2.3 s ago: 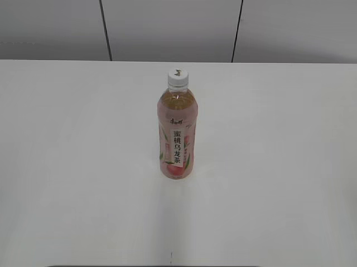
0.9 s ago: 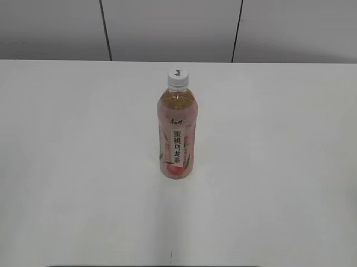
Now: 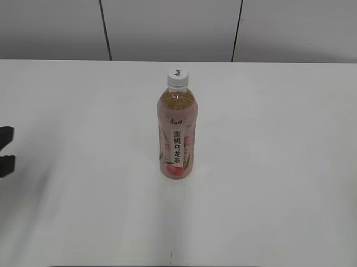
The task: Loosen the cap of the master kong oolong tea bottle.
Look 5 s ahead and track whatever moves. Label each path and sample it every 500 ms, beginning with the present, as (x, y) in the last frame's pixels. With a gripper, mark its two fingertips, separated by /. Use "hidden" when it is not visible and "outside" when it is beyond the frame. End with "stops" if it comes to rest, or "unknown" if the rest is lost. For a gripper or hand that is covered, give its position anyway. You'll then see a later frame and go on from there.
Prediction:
robot's left gripper: outside/(12, 130) (96, 129)/(110, 138) (132, 149)/(152, 170) (162, 124)/(182, 147) (175, 114)/(194, 135) (182, 125)/(195, 139) (185, 127)/(195, 138) (186, 127)/(197, 140) (184, 119)/(202, 140) (182, 117)/(197, 132) (187, 121)/(199, 135)

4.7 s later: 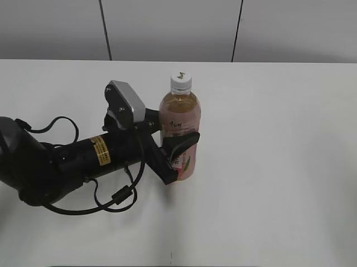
white bottle cap: (181, 80) (186, 83) (192, 85) (194, 84) (194, 85) (195, 86) (195, 87) (193, 85) stops
robot's right gripper: outside outside outside outside (345, 78)/outside (251, 93)/(273, 91) (192, 51)/(216, 52) (187, 67)/(210, 67) (183, 70)/(211, 76) (175, 82)/(203, 92) (179, 82)/(204, 91)

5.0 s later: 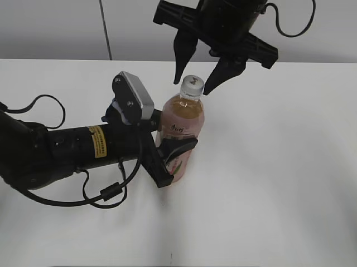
white bottle cap: (192, 85) (192, 84) (191, 85) (188, 84) (184, 86) (184, 86) (190, 83) (190, 84) (175, 108) (165, 131) (167, 145)
robot's right gripper: (180, 82)/(203, 91) (180, 89)/(199, 95) (186, 93)/(201, 89) (191, 94)/(193, 81) (190, 95)/(175, 82) (190, 89)/(172, 83) (196, 86)/(177, 81) (194, 84)/(176, 83) (192, 83)/(169, 77) (203, 78)/(169, 61) (196, 48)/(183, 16)

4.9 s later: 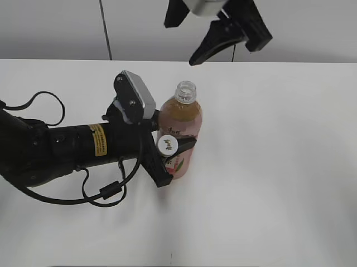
pink oolong tea bottle: (180, 132) (179, 131) (178, 131) (177, 130) (177, 130) (177, 130) (177, 130) (176, 130) (178, 130) (177, 130) (172, 125)
white bottle cap: (167, 145) (167, 145) (167, 143) (166, 142) (166, 141) (166, 141) (166, 141) (166, 142) (170, 144) (211, 155) (283, 147)
robot's left gripper: (185, 124)/(195, 139) (184, 123)/(194, 138) (183, 121)/(193, 135) (182, 121)/(192, 135) (182, 121)/(192, 135) (182, 121)/(192, 135) (182, 120)/(193, 134) (182, 120)/(192, 134) (182, 121)/(192, 135) (182, 120)/(193, 134) (178, 117)/(189, 129)
robot's right gripper: (197, 57)/(178, 25) (204, 31)/(223, 23) (224, 43)/(253, 50) (177, 121)/(207, 125) (161, 126)/(188, 131) (159, 128)/(186, 133) (157, 131)/(183, 136) (152, 138)/(175, 143) (161, 143)/(177, 145) (202, 153)/(218, 150) (277, 148)/(293, 149)

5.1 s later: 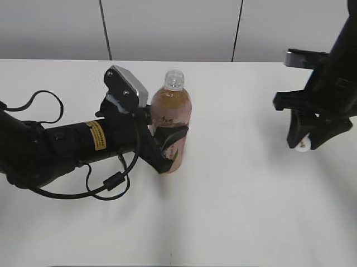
white bottle cap: (302, 144) (297, 166) (294, 180) stops
robot's left gripper: (175, 114)/(186, 126) (172, 112)/(184, 121) (172, 112)/(185, 121) (172, 111)/(187, 123) (165, 112)/(182, 125) (109, 132)/(129, 140) (45, 102)/(69, 104) (15, 113)/(39, 112) outside/(13, 110) outside/(6, 139) outside
robot's right gripper: (294, 149)/(309, 150) (296, 177)/(310, 179) (286, 184)/(299, 186) (279, 184)/(305, 187) (282, 171)/(308, 173) (286, 161)/(312, 164) (288, 157)/(315, 159) (288, 156)/(314, 158) (284, 154)/(310, 156) (298, 150)/(325, 152) outside

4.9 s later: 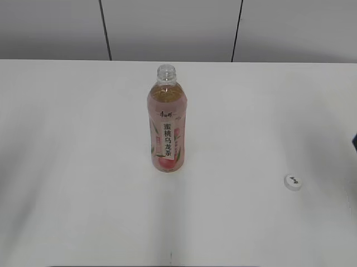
robot's right gripper: (355, 155)/outside outside outside stops

